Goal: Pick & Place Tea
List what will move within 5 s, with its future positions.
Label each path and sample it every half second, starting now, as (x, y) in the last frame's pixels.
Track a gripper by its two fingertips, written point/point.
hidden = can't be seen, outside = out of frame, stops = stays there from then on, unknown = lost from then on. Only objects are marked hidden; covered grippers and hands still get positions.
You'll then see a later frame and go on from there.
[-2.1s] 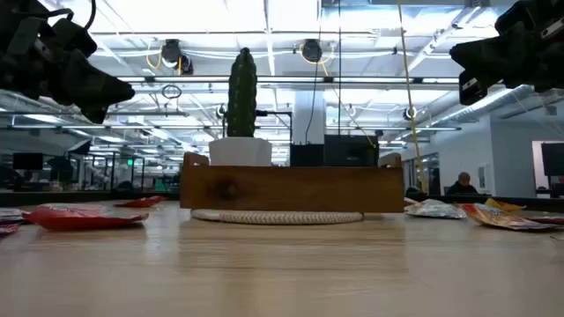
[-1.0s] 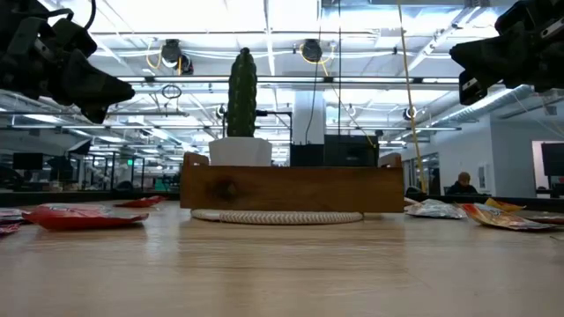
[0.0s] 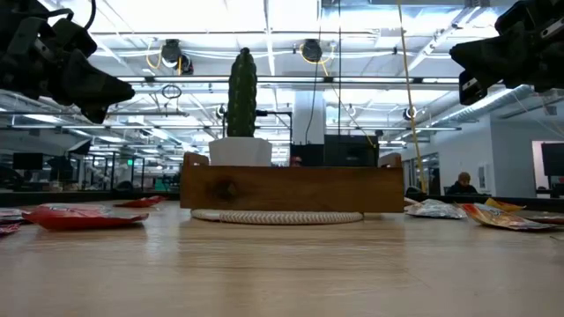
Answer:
robot's right gripper: (448, 55)/(448, 55) (448, 55)/(448, 55) (448, 55)/(448, 55) (448, 55)/(448, 55) (448, 55)/(448, 55) (448, 55)/(448, 55) (448, 55)/(448, 55) (449, 43)/(449, 43) (451, 57)/(451, 57) (427, 84)/(422, 91) (406, 116)/(411, 117)

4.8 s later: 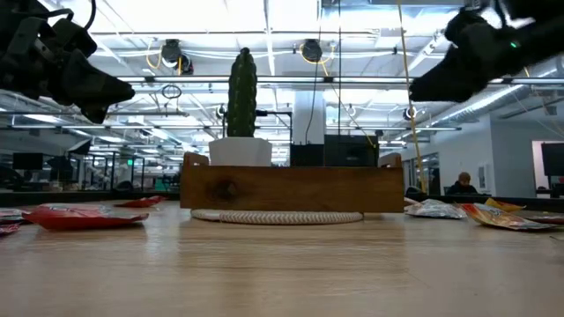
robot's right gripper: (406, 85)/(407, 92) (393, 151)/(401, 151) (377, 173)/(383, 170) (392, 194)/(394, 185) (396, 200)/(398, 190) (401, 194)/(403, 188) (399, 176)/(406, 170) (403, 202)/(414, 195) (414, 206)/(422, 201) (416, 200)/(416, 200) (377, 134)/(377, 134)

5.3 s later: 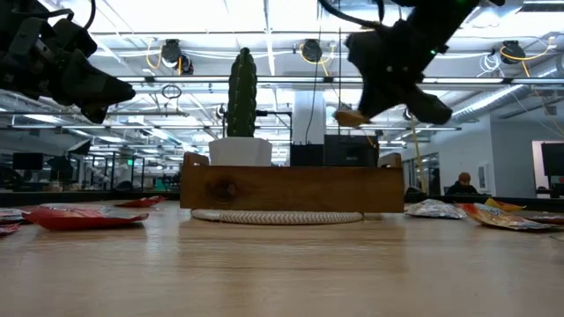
brown tea packet: (351, 118) (348, 136) (353, 151) (349, 159) (345, 166) (345, 166) (346, 166) (346, 166) (346, 163) (346, 161) (348, 158)
robot's right gripper: (356, 116)/(356, 116) (354, 140)/(354, 140) (358, 146)/(356, 145) (356, 144)/(344, 132) (308, 64)/(308, 57) (336, 131)/(327, 131) (345, 160)/(329, 157) (347, 158)/(335, 157) (337, 158)/(337, 158) (338, 147)/(338, 147) (342, 139)/(342, 139)

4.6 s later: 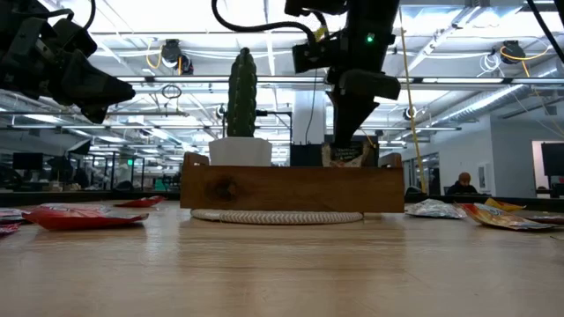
brown tea packet: (346, 160) (348, 158) (348, 158) (351, 163) (352, 165) (353, 167) (354, 169) (355, 170) (354, 167) stops
robot's right gripper: (339, 144)/(339, 144) (342, 139)/(342, 139) (342, 140)/(342, 139) (325, 123)/(325, 119) (346, 161)/(346, 161) (347, 180)/(347, 180) (358, 205)/(358, 205) (358, 200)/(358, 200) (356, 197)/(356, 197) (343, 153)/(343, 153) (393, 124)/(394, 123)

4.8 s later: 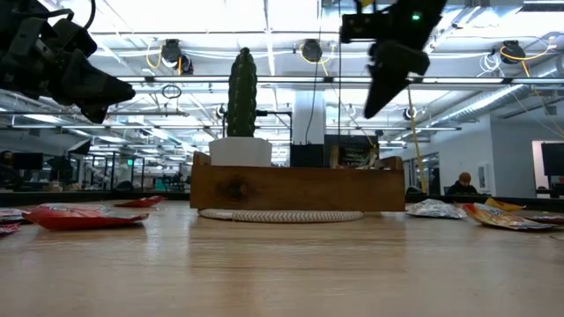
brown foil tea packet: (435, 206) (436, 207) (437, 207) (436, 206) (434, 205) (446, 206) (455, 208) (454, 208) (454, 208) (444, 191) (404, 124)
robot's right gripper: (365, 115)/(365, 115) (413, 154)/(415, 151) (425, 206)/(419, 196) (431, 221)/(428, 217) (412, 204)/(412, 204) (403, 143)/(403, 143) (440, 184)/(446, 178) (462, 212)/(466, 204) (463, 215)/(465, 213) (449, 195)/(449, 195) (391, 111)/(391, 112)

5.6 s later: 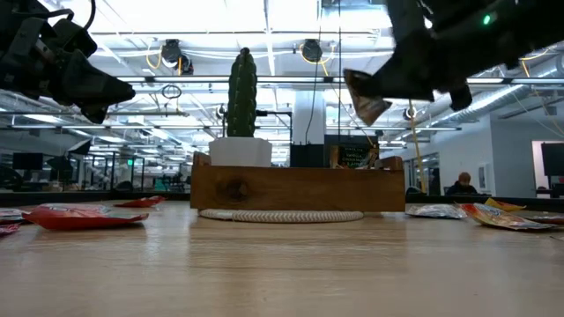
brown foil tea packet: (366, 97) (354, 125) (345, 145) (337, 149) (337, 159) (337, 159) (337, 159) (338, 160) stops
robot's right gripper: (363, 89)/(363, 89) (354, 115)/(354, 115) (341, 134)/(341, 134) (335, 135)/(342, 137) (331, 121)/(341, 122) (287, 44)/(292, 46) (315, 108)/(310, 117) (319, 147)/(312, 152) (323, 147)/(318, 150) (315, 147)/(314, 147) (316, 140)/(316, 140)

